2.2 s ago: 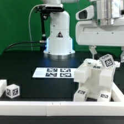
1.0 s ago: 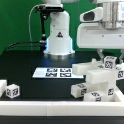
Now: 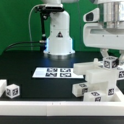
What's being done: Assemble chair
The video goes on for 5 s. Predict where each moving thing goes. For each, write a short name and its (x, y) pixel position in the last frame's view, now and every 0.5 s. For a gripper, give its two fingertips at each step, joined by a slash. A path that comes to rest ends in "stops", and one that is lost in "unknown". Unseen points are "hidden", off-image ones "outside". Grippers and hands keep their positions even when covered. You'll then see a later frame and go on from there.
white tagged cube nut: (110, 63) (110, 63) (110, 63) (111, 63) (112, 63) (112, 63) (112, 64) (112, 64) (113, 64) stops
white partly assembled chair: (101, 81) (101, 81) (101, 81) (101, 81) (102, 80) (105, 81) (104, 81) (104, 81) (104, 81) (105, 80) (106, 81)
gripper: (110, 63)/(118, 64) (108, 63)/(120, 65) (102, 63)/outside (104, 64)/(123, 64) (108, 63)/(118, 64) (109, 64)/(117, 64) (105, 63)/outside (102, 64)/outside (106, 65)/(122, 64) (111, 64)/(121, 64) (111, 64)/(119, 65)

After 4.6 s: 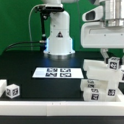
white tagged cube nut: (115, 64) (114, 64) (112, 65) (112, 66) (112, 66) (113, 66) (113, 66) (113, 67) (111, 67) stops
white partly assembled chair: (106, 80) (106, 81) (105, 82) (105, 82) (105, 82) (105, 82) (106, 83) (105, 83) (104, 83) stops
gripper: (111, 64)/(120, 64) (110, 64)/(116, 65) (110, 65)/(114, 66) (106, 63)/outside (105, 64)/outside (106, 65)/(123, 65) (110, 65)/(119, 65) (109, 65)/(116, 66) (108, 65)/(116, 66) (103, 64)/outside (97, 68)/(122, 68)

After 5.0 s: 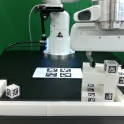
white tagged cube nut: (111, 67) (111, 67) (111, 67) (112, 68) (113, 68) (114, 68) (114, 68) (110, 68) (104, 69) (101, 69) (101, 69)
white partly assembled chair: (104, 83) (103, 83) (104, 84) (105, 84) (105, 84) (105, 84) (105, 84) (103, 84) (100, 83) (99, 83) (99, 83)
gripper: (97, 68)/(122, 68) (103, 68)/(118, 69) (106, 68)/(115, 70) (108, 68)/(114, 70) (109, 68)/(113, 71) (105, 66)/outside (104, 68)/outside (107, 69)/(118, 70) (99, 69)/(108, 71) (99, 69)/(109, 71) (88, 58)/(111, 59)

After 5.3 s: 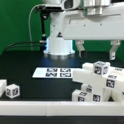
white tagged cube nut: (13, 91) (13, 91) (13, 91) (13, 91) (13, 91) (13, 91) (13, 91) (20, 87) (23, 85) (31, 83) (33, 83)
gripper: (86, 57)/(108, 58) (75, 56)/(98, 57) (56, 56)/(81, 56) (27, 73)/(50, 71) (21, 80)/(42, 75) (5, 92)/(24, 86) (6, 95)/(22, 89) (13, 89)/(22, 89) (18, 86)/(26, 87) (28, 84)/(35, 85) (25, 83)/(42, 84)

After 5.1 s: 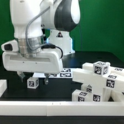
white tagged cube nut: (33, 83) (33, 83) (33, 83) (33, 83) (33, 82) (36, 75) (35, 76) (33, 79) (34, 80) stops
gripper: (26, 82)/(43, 83) (24, 85)/(41, 86) (27, 82)/(43, 84) (26, 79)/(42, 82) (30, 80)/(37, 81) (33, 74)/(41, 74) (30, 77)/(38, 77) (30, 80)/(38, 81) (28, 80)/(42, 81) (25, 80)/(42, 81) (28, 80)/(46, 81)

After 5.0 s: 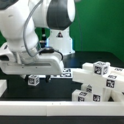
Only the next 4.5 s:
white tagged cube nut: (34, 80) (34, 80) (34, 80) (38, 75) (45, 67) (53, 59) (69, 51) (83, 48) (96, 48) (112, 50)
gripper: (28, 80)/(46, 81) (27, 79)/(44, 80) (26, 78)/(41, 81) (29, 78)/(40, 81) (41, 71)/(48, 72) (47, 64)/(54, 64) (67, 51)/(75, 51) (72, 51)/(81, 51) (90, 48)/(99, 48) (112, 52)/(121, 52)

